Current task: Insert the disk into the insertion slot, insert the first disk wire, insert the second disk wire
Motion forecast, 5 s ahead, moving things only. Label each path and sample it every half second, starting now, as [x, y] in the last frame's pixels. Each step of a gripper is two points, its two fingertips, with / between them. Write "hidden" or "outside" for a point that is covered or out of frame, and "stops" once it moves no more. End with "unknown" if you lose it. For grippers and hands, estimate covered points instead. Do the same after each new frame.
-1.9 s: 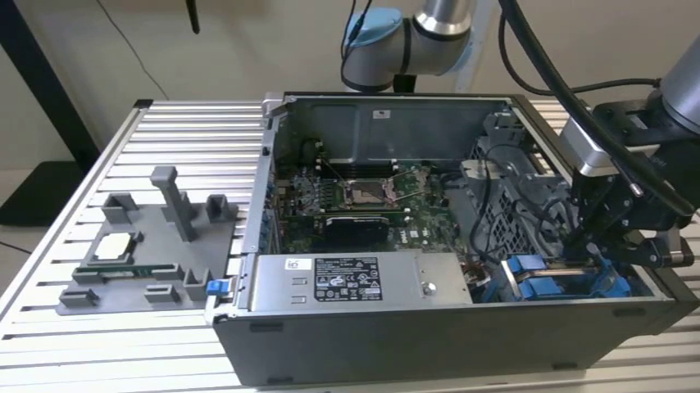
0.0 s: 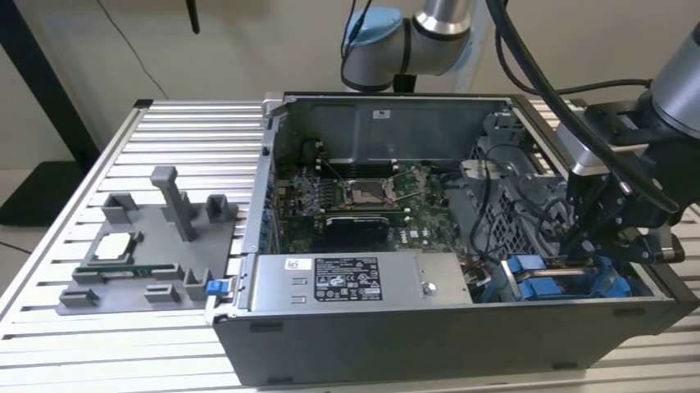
gripper: [573, 247]/[573, 247] [573, 249]/[573, 249] [573, 251]/[573, 251] [572, 252]/[572, 252] [571, 251]/[571, 251] [571, 251]/[571, 251] [571, 251]/[571, 251] [571, 251]/[571, 251] [571, 252]/[571, 252] [569, 254]/[569, 254] [557, 217]/[594, 286]

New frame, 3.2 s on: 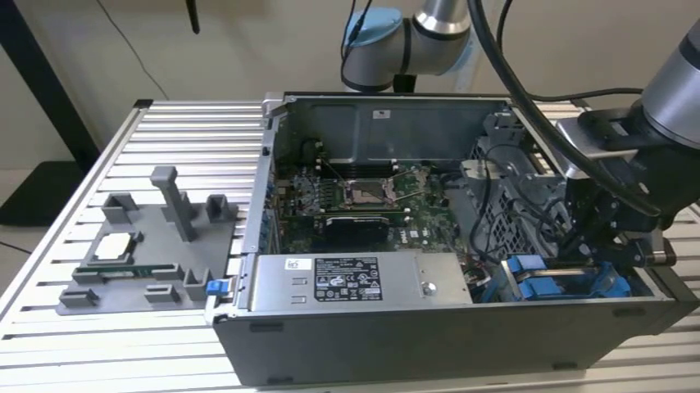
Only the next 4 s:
gripper: [571, 251]/[571, 251] [571, 251]/[571, 251] [570, 253]/[570, 253] [565, 241]/[578, 265] [557, 216]/[594, 285] [559, 213]/[596, 283] [563, 206]/[602, 276] [567, 199]/[608, 270] [571, 193]/[613, 264]

